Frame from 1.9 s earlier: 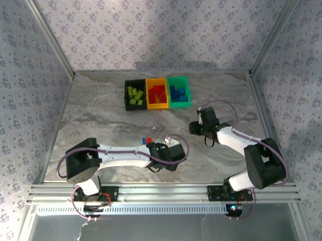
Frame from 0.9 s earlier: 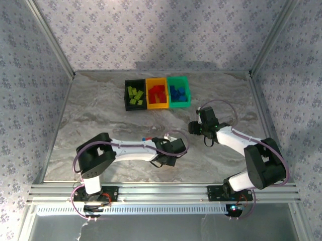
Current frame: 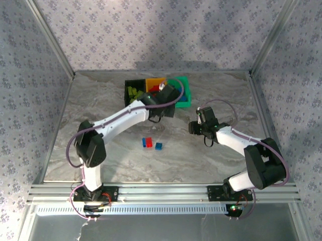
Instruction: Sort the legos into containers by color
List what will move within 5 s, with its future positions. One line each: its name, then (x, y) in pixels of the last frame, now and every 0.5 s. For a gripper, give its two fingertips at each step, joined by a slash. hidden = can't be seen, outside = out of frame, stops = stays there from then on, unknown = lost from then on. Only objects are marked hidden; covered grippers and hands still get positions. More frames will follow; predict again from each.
red lego brick: (149, 142) (149, 142) (149, 142) (149, 142) (149, 142) (149, 142) hidden hidden (158, 137) (161, 133) (161, 126)
robot's left gripper: (163, 109)/(170, 110) (160, 89)/(166, 89) (148, 91)/(163, 92) (144, 98)/(161, 99) (126, 119)/(143, 118) (117, 129)/(134, 126) (116, 131)/(133, 128) (115, 130)/(131, 126) (116, 128)/(133, 126) (120, 125)/(136, 123) (121, 125)/(136, 123)
robot's right gripper: (191, 127)/(200, 127) (191, 127)/(200, 127) (190, 126)/(199, 126) (176, 132)/(184, 130) (149, 140)/(156, 135) (146, 141)/(153, 135) (159, 141)/(166, 136) (158, 141)/(165, 137) (160, 141)/(164, 138) (163, 138)/(168, 136) (162, 133)/(167, 131)

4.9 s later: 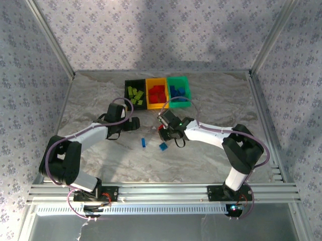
red lego brick: (162, 130) (159, 113) (160, 89) (160, 90) stops
robot's left gripper: (121, 125)/(136, 123) (119, 124)/(135, 122) (116, 125)/(132, 122) (116, 125)/(132, 122) (116, 125)/(132, 122) (120, 125)/(135, 123) (120, 128)/(135, 126) (127, 137)/(143, 134) (128, 146)/(144, 143) (133, 147)/(146, 145) (136, 148)/(146, 147)
robot's right gripper: (163, 134)/(167, 133) (160, 118)/(165, 117) (160, 92)/(165, 93) (155, 85)/(162, 87) (155, 102)/(163, 103) (174, 125)/(184, 123) (190, 128)/(201, 127) (198, 133)/(208, 132) stops

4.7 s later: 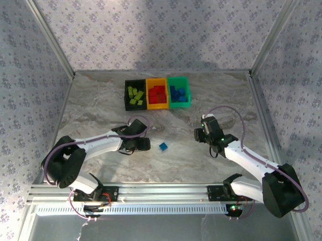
red lego brick: (156, 97) (156, 97) (156, 97) (156, 97) hidden hidden hidden hidden hidden (149, 97) (149, 97)
red lego brick: (159, 92) (159, 92) (159, 92) (159, 92) (159, 92) (159, 92) hidden hidden hidden (152, 91) (152, 91)
black bin of green legos: (136, 94) (136, 94) (136, 94) (136, 94) (136, 94) (136, 94) (134, 94) (128, 93) stops
yellow bin of red legos: (157, 93) (157, 93) (157, 93) (157, 93) (157, 93) (157, 93) (156, 93) (150, 93) stops
green bin of blue legos: (179, 92) (179, 92) (179, 92) (179, 92) (179, 92) (179, 92) (178, 93) (172, 93) stops
robot's left gripper: (135, 147)/(147, 146) (137, 148)/(145, 147) (140, 146)/(145, 146) (142, 145)/(145, 145) (147, 138)/(149, 138) (172, 108)/(174, 108) (175, 95)/(184, 95) (171, 103)/(187, 106) (157, 100)/(174, 103) (127, 119)/(144, 120) (115, 128)/(132, 127)
robot's right gripper: (198, 132)/(208, 131) (198, 132)/(208, 131) (198, 132)/(208, 131) (198, 132)/(208, 131) (198, 132)/(208, 131) (198, 132)/(208, 131) (199, 132)/(210, 131) (199, 131)/(210, 131) (193, 135)/(204, 133) (171, 138)/(181, 134) (163, 141)/(172, 136)

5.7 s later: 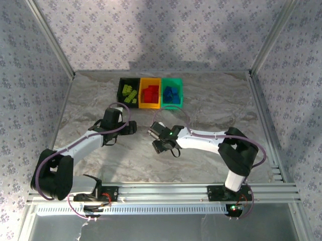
robot's left gripper: (117, 127)/(133, 126) (117, 127)/(133, 126) (117, 128)/(134, 126) (117, 128)/(134, 126) (117, 127)/(133, 126) (117, 128)/(133, 126) (114, 128)/(131, 126) (95, 120)/(113, 115) (86, 126)/(104, 121) (85, 123)/(102, 118) (92, 118)/(109, 116)
robot's right gripper: (159, 146)/(168, 141) (159, 150)/(167, 146) (159, 141)/(165, 139) (160, 96)/(166, 95) (173, 85)/(179, 86) (170, 92)/(179, 92) (184, 106)/(194, 105) (203, 108)/(223, 106) (228, 112)/(247, 118) (219, 114)/(237, 117) (215, 117)/(232, 118)

